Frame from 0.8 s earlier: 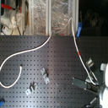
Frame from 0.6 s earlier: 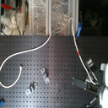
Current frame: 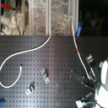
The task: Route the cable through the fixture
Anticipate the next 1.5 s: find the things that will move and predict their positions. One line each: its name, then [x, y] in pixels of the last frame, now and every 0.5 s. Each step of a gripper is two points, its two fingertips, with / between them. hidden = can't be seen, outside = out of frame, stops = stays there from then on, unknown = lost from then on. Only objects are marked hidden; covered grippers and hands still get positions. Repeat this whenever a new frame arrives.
robot's right gripper: [91, 81]/[91, 80] [89, 79]/[89, 78] [86, 76]/[87, 76] [83, 74]/[84, 73]

